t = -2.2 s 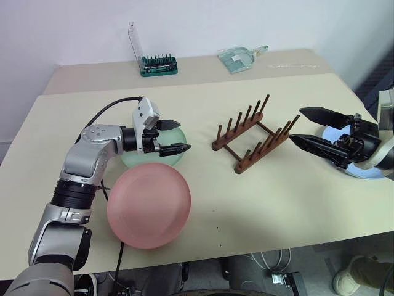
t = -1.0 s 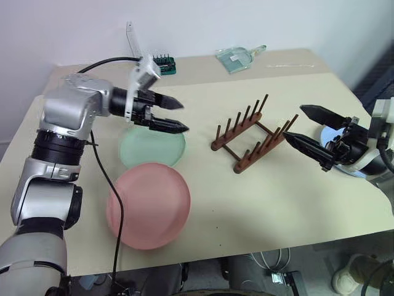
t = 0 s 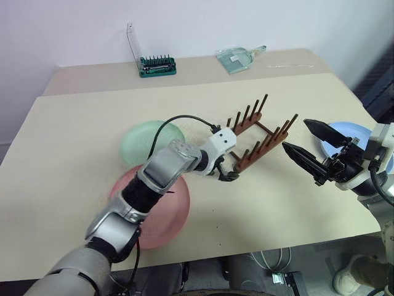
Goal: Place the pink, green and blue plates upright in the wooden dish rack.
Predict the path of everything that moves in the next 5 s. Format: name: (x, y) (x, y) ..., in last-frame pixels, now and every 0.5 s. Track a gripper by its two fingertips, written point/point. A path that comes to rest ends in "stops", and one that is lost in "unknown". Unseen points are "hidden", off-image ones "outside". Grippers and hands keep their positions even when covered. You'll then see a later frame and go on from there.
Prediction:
wooden dish rack: (254, 136) (254, 136) (258, 136) (259, 136) (264, 142) (270, 150) (273, 154) (273, 154) (273, 154) (273, 154) (271, 147)
left gripper: (239, 176)/(226, 154) (249, 173)/(233, 152) (252, 175)/(238, 154) (250, 169)/(243, 159) (247, 171)/(242, 162) (243, 175)/(240, 165) (242, 178)/(239, 164) (235, 156)/(227, 136) (235, 164)/(230, 153) (243, 176)/(241, 173) (252, 172)/(250, 168)
right gripper: (282, 142)/(303, 120) (282, 140)/(304, 118) (287, 156)/(309, 134) (303, 187)/(325, 166) (312, 191)/(333, 170) (317, 186)/(338, 165) (320, 184)/(341, 162) (310, 184)/(330, 161) (304, 189)/(314, 178) (301, 191)/(303, 188) (295, 177)/(297, 175)

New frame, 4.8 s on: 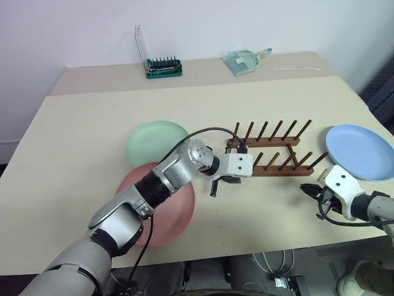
wooden dish rack: (273, 154) (268, 138) (265, 127) (261, 126) stops
pink plate: (149, 206) (149, 206) (149, 206) (149, 206) (149, 206) (149, 206) (149, 206) (149, 206) (149, 206) (145, 208) (164, 189)
green plate: (153, 146) (153, 146) (153, 146) (153, 146) (153, 146) (153, 146) (153, 146) (153, 146) (153, 146) (153, 146) (145, 150)
left gripper: (252, 179)/(251, 175) (251, 161)/(250, 158) (246, 149)/(244, 146) (233, 143)/(231, 138) (203, 123)/(196, 107) (160, 104)/(148, 85) (138, 120)/(133, 120) (113, 191)/(103, 192) (124, 211)/(112, 211) (132, 208)/(120, 209) (140, 187)/(136, 188)
right gripper: (299, 187)/(301, 185) (289, 162)/(291, 159) (284, 150)/(286, 147) (278, 160)/(280, 158) (278, 151)/(290, 138) (278, 139)/(296, 120) (262, 135)/(278, 116) (243, 138)/(257, 118) (241, 139)/(258, 120) (242, 140)/(259, 120) (247, 134)/(265, 113)

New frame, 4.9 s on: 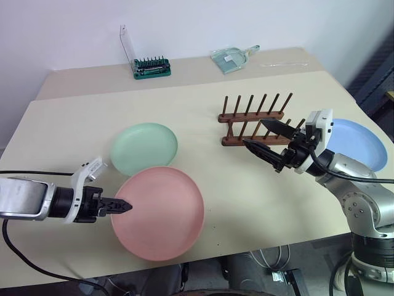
pink plate: (158, 213) (192, 93) (210, 35) (230, 35) (243, 34) (252, 30) (261, 26) (272, 14) (312, 2) (303, 13) (304, 15)
left gripper: (133, 207)/(128, 208) (169, 108)/(166, 111) (190, 61)/(188, 65) (206, 61)/(205, 65) (213, 62)/(212, 66) (206, 58)/(201, 64) (198, 54)/(190, 63) (200, 53)/(189, 64) (206, 61)/(186, 68) (211, 71)/(188, 70) (215, 82)/(192, 82)
right gripper: (243, 140)/(260, 120) (265, 112)/(284, 83) (231, 99)/(251, 57) (232, 94)/(240, 68) (236, 86)/(234, 79) (242, 81)/(240, 73) (248, 75)/(246, 68) (256, 66)/(255, 58) (283, 36)/(291, 30) (276, 45)/(286, 40) (279, 48)/(290, 43)

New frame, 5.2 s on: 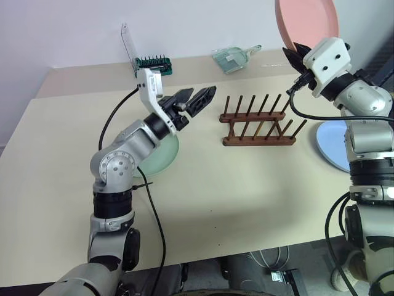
pink plate: (307, 15) (308, 16) (311, 27) (314, 53) (312, 76) (303, 104) stops
green plate: (147, 149) (147, 149) (147, 149) (147, 149) (147, 149) (147, 149) (147, 149) (147, 149) (147, 149) (149, 149) (156, 137)
left gripper: (217, 86)/(194, 88) (212, 92)/(190, 85) (214, 95)/(194, 78) (213, 110)/(198, 83) (208, 117)/(196, 89) (206, 118)/(193, 90) (194, 119)/(180, 97) (174, 122)/(159, 107) (135, 133)/(122, 131) (136, 146)/(124, 144) (133, 137)/(130, 138)
right gripper: (282, 47)/(293, 43) (287, 45)/(300, 41) (298, 42)/(312, 41) (316, 45)/(323, 46) (320, 64)/(326, 64) (316, 80)/(326, 80) (330, 60)/(348, 51) (325, 63)/(346, 44) (264, 139)/(271, 106) (260, 136)/(269, 104) (259, 132)/(270, 101)

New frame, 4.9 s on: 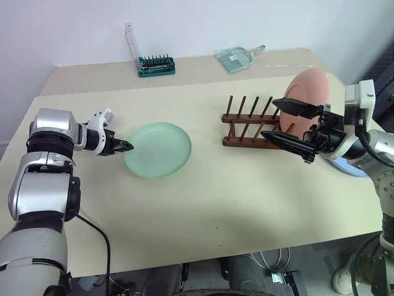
green plate: (158, 150) (152, 83) (185, 30) (221, 46) (228, 51) (243, 36) (270, 5) (293, 0) (286, 48) (289, 60) (290, 63)
left gripper: (134, 147)/(131, 148) (126, 93)/(124, 96) (153, 51)/(153, 55) (183, 65)/(182, 69) (191, 60)/(188, 66) (189, 48)/(175, 58) (177, 38)/(155, 48) (177, 77)/(156, 59) (185, 115)/(174, 83) (186, 122)/(176, 91) (187, 127)/(178, 95)
right gripper: (260, 132)/(271, 101) (254, 132)/(267, 99) (227, 99)/(243, 54) (231, 105)/(233, 72) (235, 101)/(231, 94) (246, 88)/(242, 79) (261, 60)/(259, 51) (280, 4)/(300, 2) (291, 41)/(299, 42) (297, 50)/(305, 50) (301, 51)/(308, 51)

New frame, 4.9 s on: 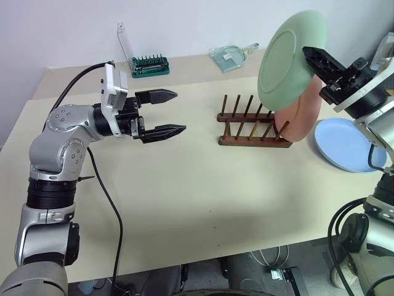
green plate: (292, 60) (285, 75) (276, 99) (272, 104) stops
blue plate: (355, 148) (355, 148) (355, 148) (355, 148) (355, 148) (355, 148) (355, 148) hidden (307, 0) (263, 47) (247, 78)
left gripper: (187, 127)/(178, 95) (187, 126)/(178, 93) (187, 124)/(178, 92) (188, 124)/(178, 90) (190, 132)/(182, 99) (195, 140)/(189, 106) (199, 145)/(194, 110) (198, 136)/(191, 102) (188, 126)/(177, 96) (182, 130)/(172, 100) (182, 132)/(172, 102)
right gripper: (302, 47)/(310, 48) (294, 65)/(301, 65) (287, 68)/(299, 69) (324, 38)/(337, 40) (338, 74)/(358, 69) (327, 131)/(349, 124) (325, 147)/(345, 140) (354, 55)/(365, 52) (338, 0)/(344, 0) (276, 25)/(283, 25) (255, 61)/(262, 62)

